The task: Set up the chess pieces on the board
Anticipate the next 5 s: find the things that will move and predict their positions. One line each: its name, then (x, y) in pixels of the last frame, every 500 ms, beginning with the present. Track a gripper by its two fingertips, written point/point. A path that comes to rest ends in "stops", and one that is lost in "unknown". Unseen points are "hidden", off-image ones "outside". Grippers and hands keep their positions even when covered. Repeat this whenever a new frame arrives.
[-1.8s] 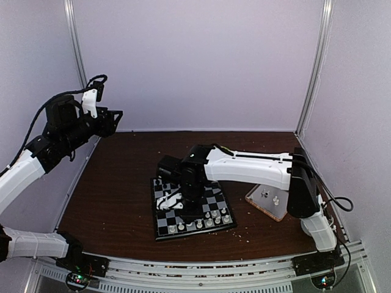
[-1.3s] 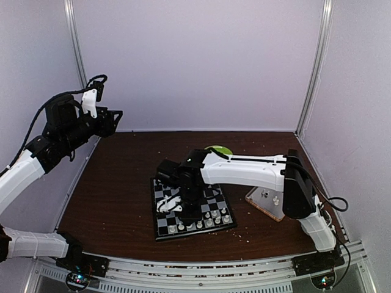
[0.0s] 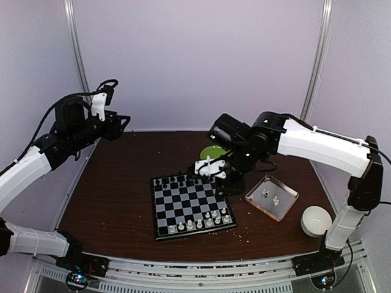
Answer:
white pawn: (263, 192) (263, 192) (263, 192) (263, 192) (263, 192) (258, 192) (237, 190) (218, 197) (202, 207) (199, 216) (197, 217)
robot's left gripper: (117, 115)/(130, 119) (142, 130)/(152, 136) (147, 131)/(156, 138) (148, 133)/(157, 140) (149, 135)/(158, 142) (149, 135)/(158, 142) (147, 133)/(157, 140) (129, 120)/(141, 125) (126, 117)/(139, 123) stops
robot's right gripper: (218, 196)/(218, 185) (269, 190)/(272, 183) (268, 189)/(271, 184) (264, 193)/(267, 190) (262, 192)/(264, 190) (258, 193)/(259, 192) (245, 188)/(245, 187) (199, 197)/(199, 196) (200, 207)/(200, 206) (200, 216)/(200, 214) (197, 216)/(197, 214)

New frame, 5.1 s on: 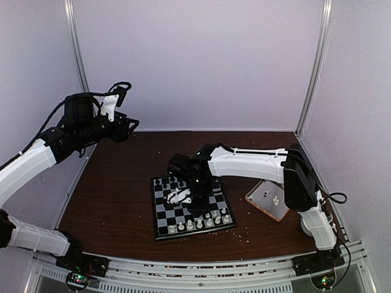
robot's left gripper: (126, 117)/(138, 123) (126, 116)/(138, 122) (125, 116)/(137, 122) (132, 121)/(143, 127) (135, 124)/(146, 130) (136, 124)/(146, 130) (136, 125)/(147, 130) (138, 127)/(148, 132) stops
robot's right gripper: (197, 216)/(197, 214) (197, 216)/(197, 214) (199, 215)/(199, 209) (239, 191)/(240, 184) (271, 195)/(274, 190) (265, 191)/(268, 186) (263, 194)/(267, 189) (264, 197)/(267, 191) (263, 199)/(266, 194) (264, 197)/(266, 191) (269, 196)/(269, 190)

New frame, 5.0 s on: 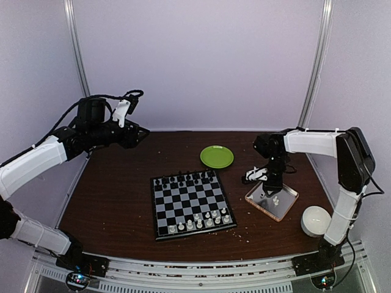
white pawn: (262, 195) (258, 194) (254, 193) (253, 192) (252, 194) (252, 195) hidden (249, 197) stops
white pawn: (250, 197) (250, 197) (250, 197) (250, 197) (250, 197) (253, 200) (258, 206) (263, 210) stops
robot's right gripper: (268, 196)/(269, 190) (262, 196)/(262, 190) (261, 193)/(261, 188) (254, 190)/(256, 185) (254, 191)/(256, 187) (254, 193)/(256, 189) (249, 203)/(251, 198) (252, 198)/(254, 194) (252, 192)/(255, 187) (248, 198)/(250, 193) (248, 198)/(249, 196)

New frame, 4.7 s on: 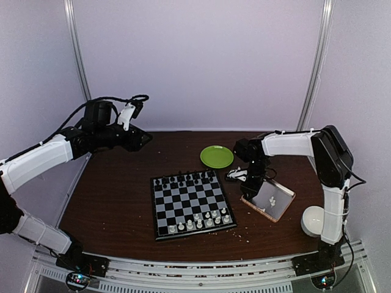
white pawn: (247, 197) (249, 195) (252, 193) (246, 188) (240, 182) (238, 183) (237, 183) (237, 182) (238, 181) (243, 194) (248, 210)
robot's left gripper: (142, 132)/(152, 137) (142, 133)/(152, 138) (144, 134)/(154, 139) (167, 148)/(175, 150) (218, 174)/(224, 171) (231, 178)/(236, 173) (235, 177)/(239, 172) (237, 180)/(240, 176) (239, 179)/(240, 177) (239, 178)/(239, 178) (217, 179)/(217, 179)
robot's right gripper: (247, 200)/(249, 196) (250, 197)/(251, 196) (255, 194)/(256, 193) (252, 186)/(252, 185) (243, 186)/(243, 184) (241, 187)/(241, 185) (241, 187)/(241, 185) (241, 186)/(241, 184) (241, 186)/(241, 184) (241, 186)/(242, 184) (246, 189)/(246, 186)

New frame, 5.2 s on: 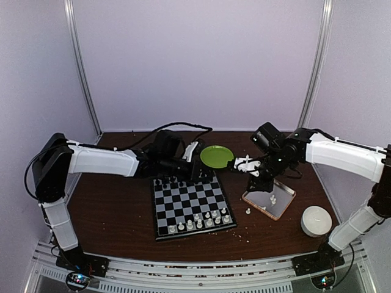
white pawn: (248, 211) (248, 211) (248, 211) (247, 208) (237, 199) (209, 195) (199, 203) stops
robot's left gripper: (210, 177)/(212, 177) (188, 164)/(197, 167) (178, 165)/(188, 168) (178, 165)/(188, 169) (176, 164)/(186, 167) (155, 158)/(166, 161) (146, 160)/(157, 163) (162, 166)/(170, 171) (191, 189)/(198, 196) (198, 199)/(204, 205) (199, 201)/(202, 205)
robot's right gripper: (248, 191)/(249, 185) (252, 212)/(252, 206) (250, 214)/(251, 209) (247, 209)/(247, 207) (241, 194)/(241, 192) (210, 193)/(210, 191) (198, 200)/(199, 197) (233, 180)/(235, 172) (273, 171)/(289, 154) (276, 170)/(291, 155) (274, 173)/(289, 157)

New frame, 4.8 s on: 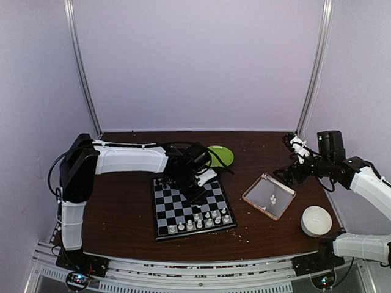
white pawn: (199, 204) (199, 204) (189, 208) (183, 213) (187, 216) stops
robot's left gripper: (199, 200)/(203, 204) (199, 202)/(201, 204) (190, 204)/(191, 206) (182, 213)/(183, 215) (188, 215)/(188, 216) (191, 215)/(192, 216) (191, 215)/(192, 216) (191, 215)/(192, 216) (188, 215)/(191, 219) (191, 188)/(196, 196) (167, 151)/(174, 159)
robot's right gripper: (274, 172)/(289, 157) (274, 173)/(289, 157) (273, 174)/(288, 158) (273, 174)/(287, 159) (273, 175)/(287, 160) (273, 176)/(287, 160) (272, 175)/(287, 160) (272, 176)/(286, 161) (272, 177)/(286, 162) (275, 171)/(283, 160) (275, 178)/(279, 173)

